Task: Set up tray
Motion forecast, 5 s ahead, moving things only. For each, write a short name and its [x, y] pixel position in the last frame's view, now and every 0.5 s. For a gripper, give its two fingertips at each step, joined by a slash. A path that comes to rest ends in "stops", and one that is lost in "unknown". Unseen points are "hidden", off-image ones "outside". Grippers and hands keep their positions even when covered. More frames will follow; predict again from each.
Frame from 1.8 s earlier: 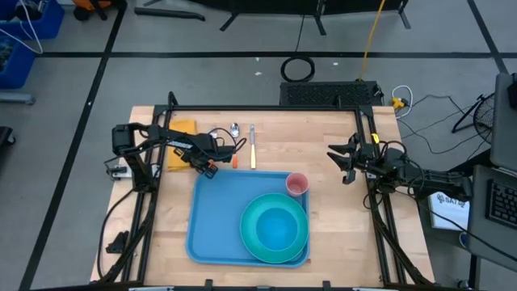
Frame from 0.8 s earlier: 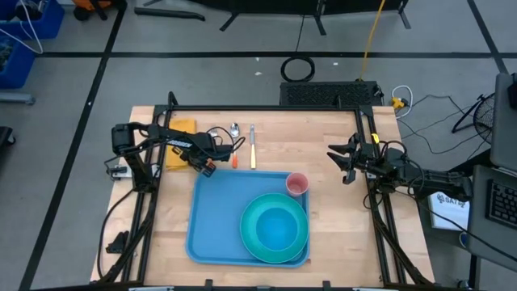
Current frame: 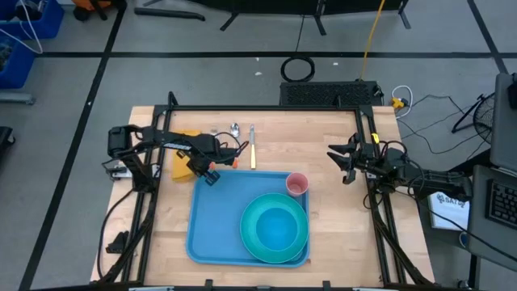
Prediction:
yellow napkin: [187, 155] [195, 174] [203, 196] [208, 206] [211, 211] stops
robot's left gripper: [193, 170]/[193, 170] [200, 186]/[200, 186] [213, 209]/[213, 210] [218, 223]/[218, 223] [213, 222]/[217, 227] [221, 221]/[226, 230] [212, 156]/[220, 163] [205, 138]/[216, 141] [206, 144]/[216, 147] [206, 147]/[216, 150] [211, 148]/[214, 148]

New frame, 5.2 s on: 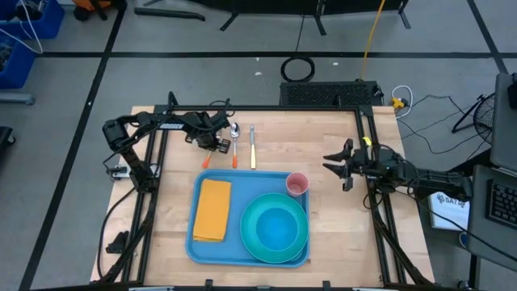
orange-handled fork: [212, 149] [211, 148] [207, 182] [206, 206] [205, 210] stops
robot's left gripper: [212, 148]/[213, 148] [212, 147]/[213, 147] [211, 173]/[211, 174] [207, 207]/[207, 208] [203, 211]/[203, 211] [204, 206]/[204, 206] [206, 211]/[208, 211] [203, 212]/[209, 213] [204, 209]/[209, 210] [211, 167]/[216, 168] [227, 140]/[231, 141]

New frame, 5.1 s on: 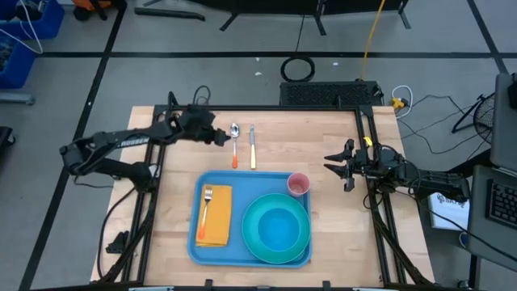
orange-handled spoon: [234, 145] [234, 145] [234, 145] [234, 145] [235, 145] [233, 149] [229, 156] [224, 173] [220, 206] [216, 213] [216, 215]
robot's left gripper: [227, 135]/[231, 136] [224, 134]/[230, 135] [231, 141]/[236, 143] [231, 144]/[237, 145] [232, 145]/[237, 146] [232, 148]/[234, 149] [233, 143]/[233, 143] [228, 174]/[229, 174] [223, 212]/[223, 212] [214, 214]/[214, 214] [216, 215]/[217, 215]

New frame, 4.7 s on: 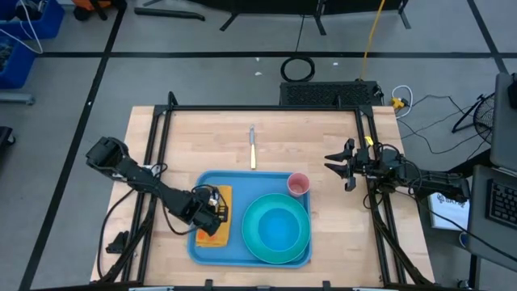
robot's left gripper: [214, 213]/[214, 213] [215, 215]/[217, 216] [213, 215]/[219, 215] [243, 173]/[247, 175] [249, 142]/[253, 142] [237, 145]/[243, 147] [244, 149]/[250, 151] [249, 149]/[255, 150] [249, 156]/[255, 157] [248, 154]/[250, 155] [239, 159]/[241, 161]

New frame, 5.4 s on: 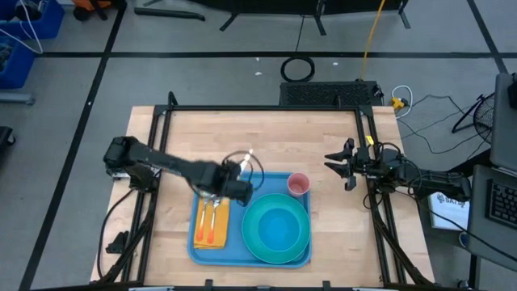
cream-handled knife: [238, 174] [231, 194] [224, 214] stops
robot's left gripper: [231, 185]/[234, 187] [229, 219]/[231, 219] [223, 224]/[226, 224] [222, 225]/[224, 226] [221, 227]/[223, 227] [220, 226]/[231, 228] [218, 224]/[229, 226] [208, 193]/[219, 198] [192, 136]/[203, 144] [198, 151]/[204, 160] [199, 156]/[202, 166]

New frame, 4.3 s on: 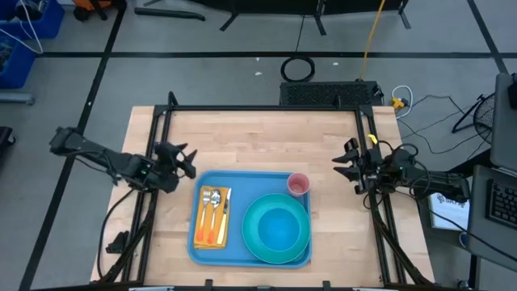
robot's left gripper: [188, 143]/[197, 149] [199, 155]/[203, 165] [200, 155]/[202, 164] [200, 154]/[201, 161] stops
robot's right gripper: [337, 165]/[335, 159] [333, 155]/[333, 149] [328, 159]/[328, 153] [324, 164]/[324, 159] stops

